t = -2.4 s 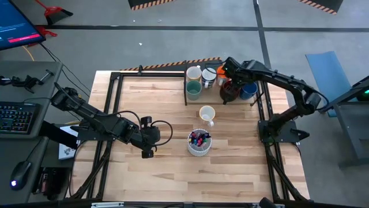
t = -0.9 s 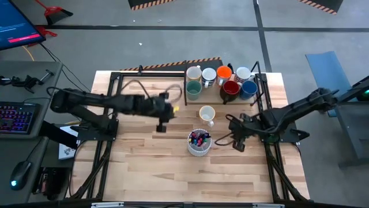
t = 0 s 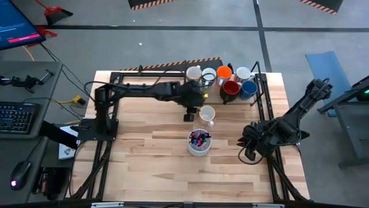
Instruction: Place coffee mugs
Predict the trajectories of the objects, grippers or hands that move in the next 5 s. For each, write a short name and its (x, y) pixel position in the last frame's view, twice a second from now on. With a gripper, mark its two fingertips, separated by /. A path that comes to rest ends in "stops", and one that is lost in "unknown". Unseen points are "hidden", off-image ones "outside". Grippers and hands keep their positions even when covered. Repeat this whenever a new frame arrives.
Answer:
robot's left gripper: (200, 107)/(200, 111) (205, 105)/(205, 108) (206, 105)/(205, 108) (206, 107)/(205, 111) (206, 107)/(206, 111) (210, 105)/(210, 109) (173, 108)/(173, 111) (154, 108)/(154, 112) stops
robot's right gripper: (237, 144)/(238, 141) (237, 144)/(238, 141) (237, 144)/(238, 141) (237, 144)/(238, 141) (234, 137)/(235, 135) (224, 129)/(225, 126) (214, 117)/(214, 114) (211, 109)/(212, 106) (208, 107)/(209, 104) (208, 109)/(208, 106) (206, 111)/(207, 109)

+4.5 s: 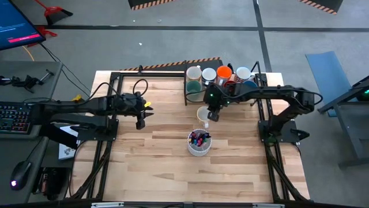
white mug with yellow rim: (205, 116) (205, 116) (207, 116) (209, 105) (211, 97) (212, 95) (212, 94) stops
robot's right gripper: (208, 109)/(208, 106) (206, 111)/(207, 109) (207, 111)/(207, 110) (208, 102)/(208, 102) (214, 88)/(214, 88) (213, 88)/(213, 88) (212, 87)/(212, 87) stops

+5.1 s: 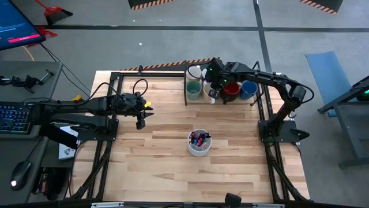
robot's right gripper: (212, 86)/(212, 84) (212, 86)/(213, 83) (216, 82)/(217, 79) (220, 94)/(222, 90) (218, 111)/(218, 107) (218, 124)/(218, 120) (225, 129)/(224, 125) (230, 130)/(229, 126) (233, 128)/(232, 124) stops

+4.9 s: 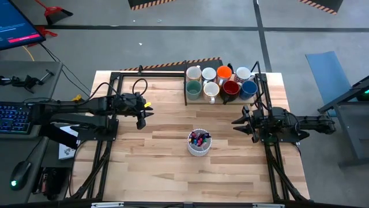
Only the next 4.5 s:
robot's left gripper: (153, 110)/(154, 113) (153, 110)/(154, 113) (153, 110)/(154, 113) (148, 114)/(147, 118) (139, 119)/(138, 123) (141, 121)/(140, 125) (143, 117)/(142, 121) stops

